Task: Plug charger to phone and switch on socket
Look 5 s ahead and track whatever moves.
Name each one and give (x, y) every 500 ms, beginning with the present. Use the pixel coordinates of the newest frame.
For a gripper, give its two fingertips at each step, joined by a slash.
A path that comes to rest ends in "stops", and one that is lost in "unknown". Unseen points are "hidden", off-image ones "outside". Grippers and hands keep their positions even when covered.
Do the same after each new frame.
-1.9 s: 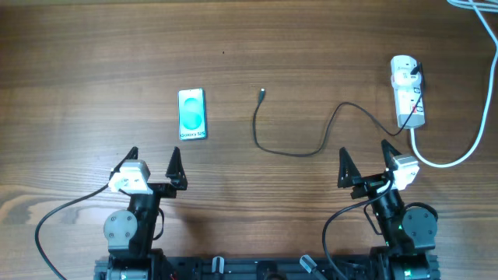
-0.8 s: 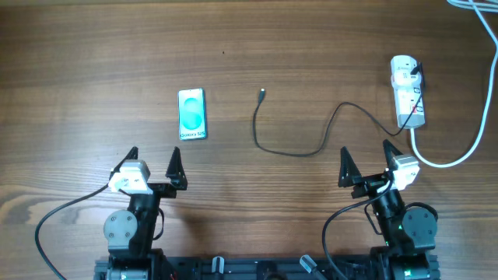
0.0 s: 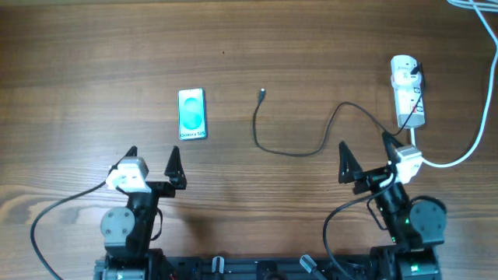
blue-screen Galaxy phone: (192, 114) (192, 114) (192, 114) (192, 114) (192, 114) (192, 114) (192, 114) (190, 107) (189, 93) (199, 88) (200, 86)
robot's left gripper: (135, 148)/(175, 147) (123, 111)/(167, 104) (142, 92)/(181, 81) (174, 108)/(210, 103) (175, 105)/(209, 104) (175, 110)/(209, 109) (181, 114)/(204, 112) (180, 113)/(203, 110) (175, 92)/(198, 82) (188, 93)/(206, 75) (195, 96)/(206, 72)
robot's right gripper: (342, 142)/(382, 132) (341, 110)/(382, 103) (335, 92)/(376, 88) (333, 87)/(373, 85) (333, 89)/(373, 87) (333, 89)/(373, 87) (333, 90)/(373, 88) (333, 89)/(373, 87) (333, 88)/(373, 86) (333, 84)/(372, 87) (333, 83)/(372, 87)

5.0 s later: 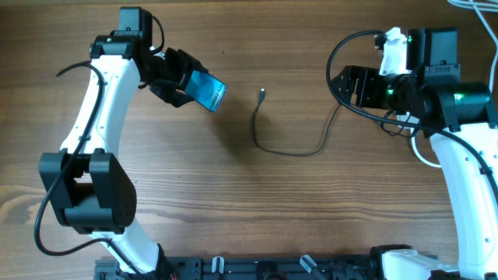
blue-screen Galaxy phone: (200, 86) (216, 79) (218, 80) (219, 80) (217, 82) (214, 88) (210, 93) stops
robot's left gripper: (195, 96)/(206, 72) (214, 90)/(218, 62) (217, 94)/(219, 64) (217, 95)/(219, 65) (217, 95)/(219, 65) (191, 107)/(197, 81) (199, 108)/(206, 82) (210, 110)/(216, 84) stops
robot's right gripper: (333, 83)/(372, 87) (333, 83)/(372, 87) (333, 83)/(372, 87) (333, 83)/(372, 87) (333, 83)/(372, 87) (332, 81)/(370, 86) (252, 85)/(275, 87) (229, 91)/(249, 96) (214, 101)/(228, 103) (216, 98)/(223, 100) (218, 97)/(219, 97)

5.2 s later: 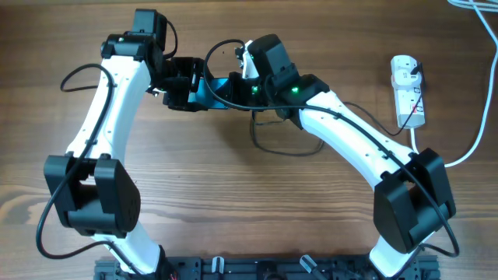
blue-screen Galaxy phone: (209, 93) (212, 95) (232, 89) (264, 68) (293, 58) (311, 50) (309, 22) (295, 20) (277, 27) (260, 37) (259, 38)
robot's left gripper: (207, 107)/(212, 81) (206, 111)/(213, 78) (205, 113)/(217, 74) (193, 101)/(214, 69) (211, 76)/(230, 47) (228, 64)/(241, 35) (233, 50)/(241, 17) (240, 48)/(248, 13) (245, 48)/(255, 13) (251, 41)/(257, 21) (253, 36)/(256, 26)
robot's right gripper: (215, 96)/(216, 96) (214, 96)/(215, 97) (226, 95)/(227, 96) (264, 77)/(265, 77) (306, 56)/(306, 56) (328, 51)/(328, 51) (317, 31)/(318, 32) (288, 33)/(288, 33) (276, 36)/(276, 37) (261, 45)/(261, 46) (261, 45)/(261, 46)

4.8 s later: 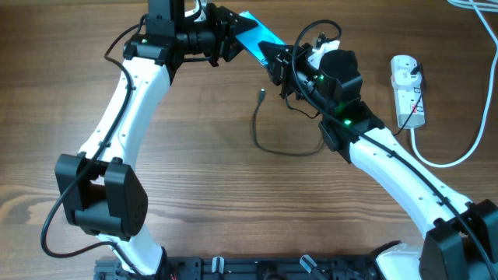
blue-screen Galaxy phone: (259, 39) (259, 37) (254, 37) (214, 61) (193, 65) stops
black charger cable: (331, 124) (331, 124) (331, 124) (331, 124) (331, 124) (331, 124) (331, 124) (330, 124) (334, 129) (338, 135) (338, 138)
robot's left gripper: (252, 38)/(257, 24) (256, 29)/(256, 28) (253, 30)/(253, 29) (206, 57)/(206, 56) (192, 54)/(192, 54) stops
robot's right gripper: (261, 45)/(261, 46) (262, 44)/(262, 45) (263, 30)/(261, 58) (296, 66)/(314, 84) (274, 58)/(296, 63) (262, 78)/(272, 80) (257, 93)/(265, 94) (259, 92)/(259, 92) (273, 101)/(274, 101) (281, 112)/(285, 111) (276, 119)/(283, 119)

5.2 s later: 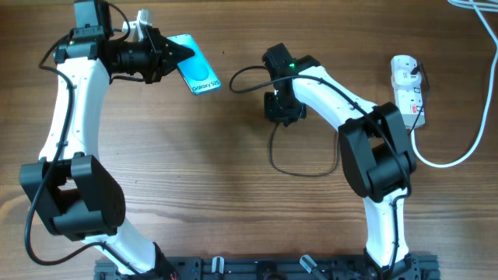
blue-screen Galaxy phone: (194, 65) (194, 65) (194, 65) (194, 65) (194, 65) (194, 65) (194, 59) (195, 53) (198, 48) stops
black charger cable: (338, 138) (340, 139) (340, 139) (339, 141) (340, 140) (340, 140) (332, 136) (324, 133) (311, 129) (307, 127) (307, 127)
robot's left gripper: (192, 54)/(193, 53) (192, 54)/(193, 53) (192, 54)/(193, 53) (192, 54)/(193, 53) (192, 54)/(193, 53) (192, 54)/(193, 53) (193, 54)/(193, 53) (198, 40)/(198, 39) (201, 33)/(201, 32) (202, 34)/(202, 33) (209, 36)/(209, 35)
robot's right gripper: (275, 119)/(282, 119) (277, 116)/(278, 116) (283, 119)/(284, 118) (282, 125)/(288, 125) (279, 123)/(280, 123) (282, 121)/(283, 121) (277, 121)/(277, 121) (257, 112)/(257, 112) (223, 111)/(223, 111) (220, 106)/(220, 106) (219, 106)/(219, 106)

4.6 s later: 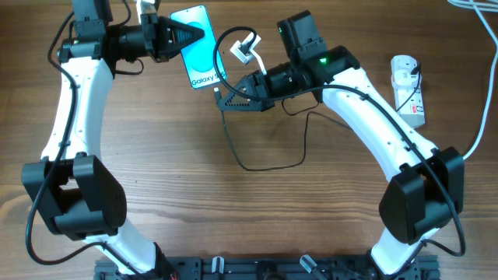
robot's right gripper: (220, 106)/(220, 106) (219, 106)/(219, 106) (219, 106)/(219, 106) (219, 105)/(219, 104) (221, 103)/(221, 103) (221, 103)/(221, 103) (222, 103)/(222, 103) (220, 99)/(220, 99) (219, 99)/(219, 99) (216, 95)/(216, 95) (217, 95)/(217, 95)

